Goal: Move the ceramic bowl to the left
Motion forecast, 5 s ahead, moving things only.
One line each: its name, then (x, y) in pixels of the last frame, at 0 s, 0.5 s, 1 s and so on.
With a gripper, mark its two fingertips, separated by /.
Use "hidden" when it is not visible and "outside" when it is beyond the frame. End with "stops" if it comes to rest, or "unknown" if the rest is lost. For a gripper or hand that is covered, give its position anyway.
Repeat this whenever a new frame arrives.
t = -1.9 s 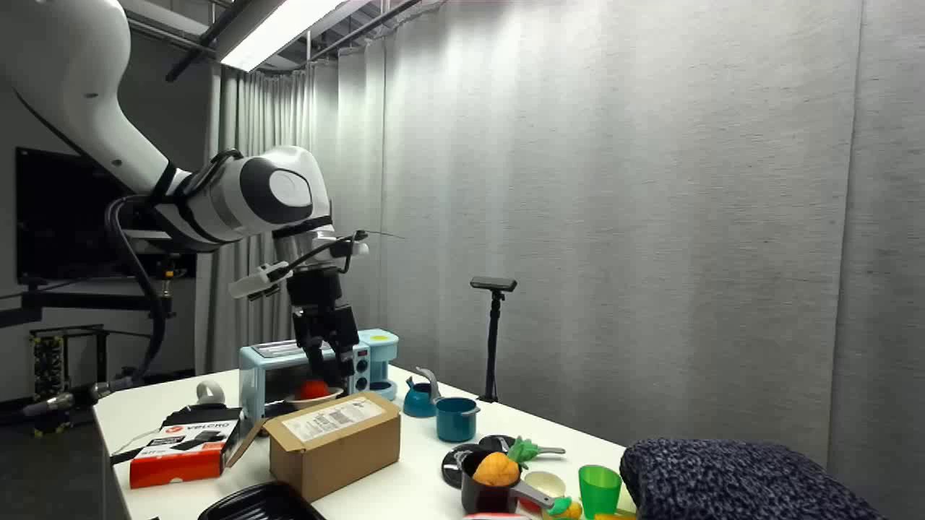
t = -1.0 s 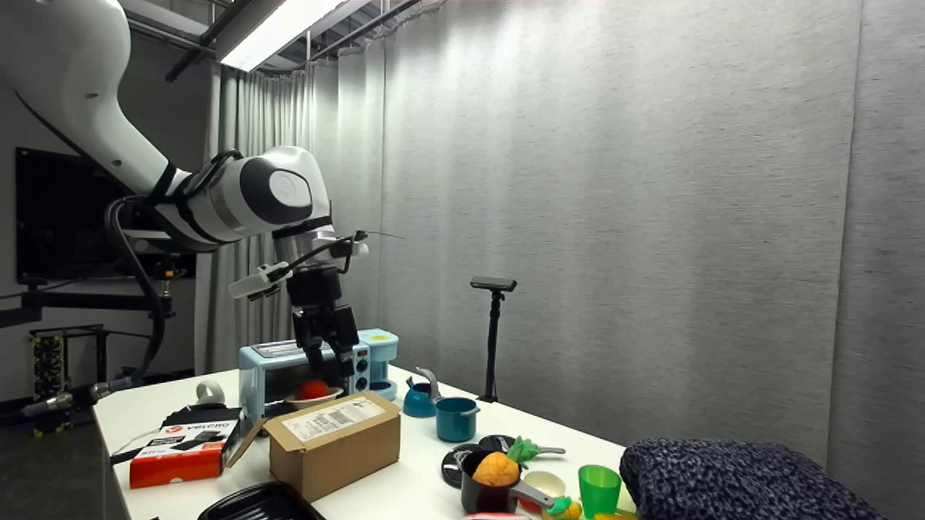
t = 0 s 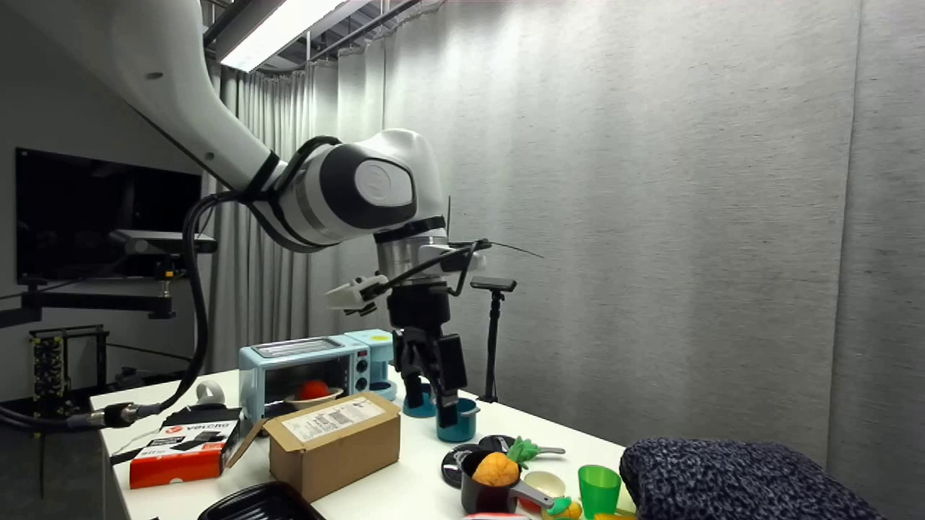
gripper: (448, 422)/(416, 407) (468, 433)/(439, 410) (510, 461)/(480, 435) (569, 509)/(555, 465) outside/(640, 512) outside outside outside outside outside outside

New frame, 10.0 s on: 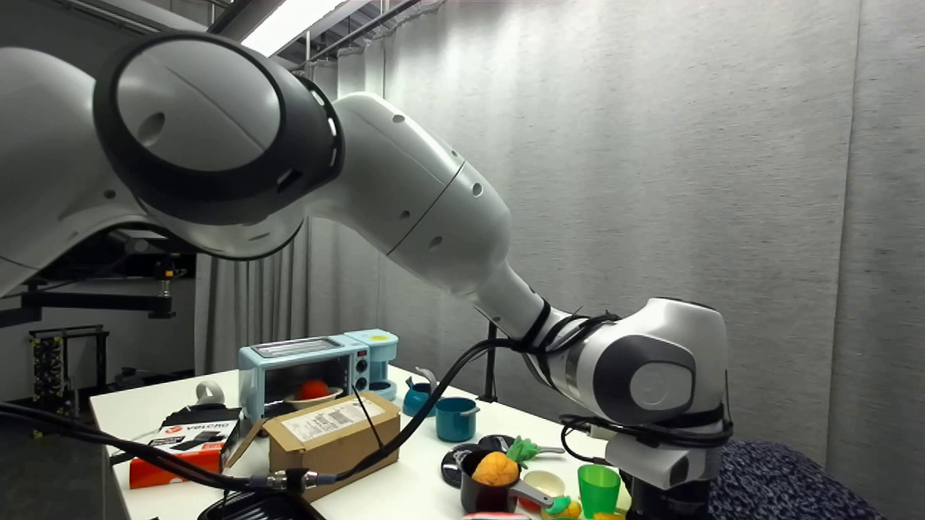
green ceramic bowl: hidden hidden hidden (497, 517) (466, 515) (436, 511) (430, 510) stops
gripper: outside outside outside outside outside (414, 516)/(415, 516) (412, 509)/(413, 509) (506, 498)/(507, 498) outside outside outside

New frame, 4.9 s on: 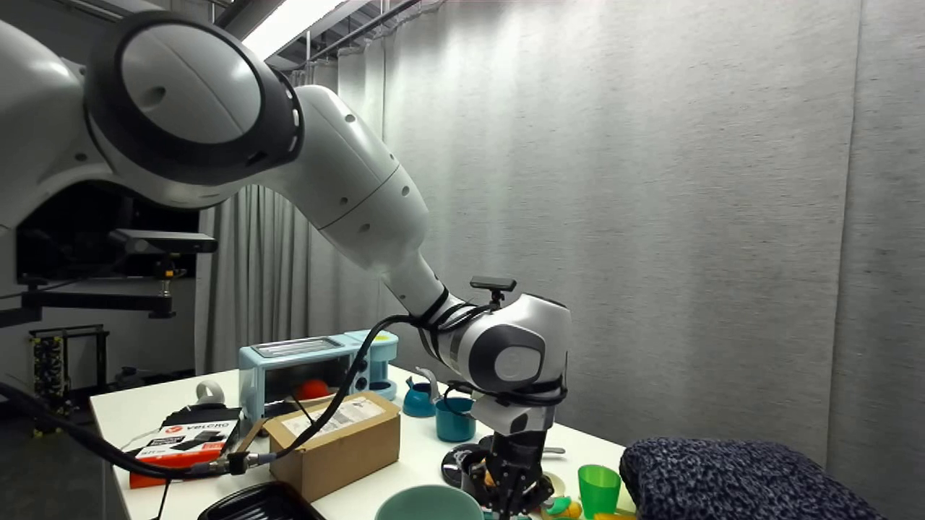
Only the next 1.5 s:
green ceramic bowl: (429, 510) (407, 509) (384, 509) (369, 508)

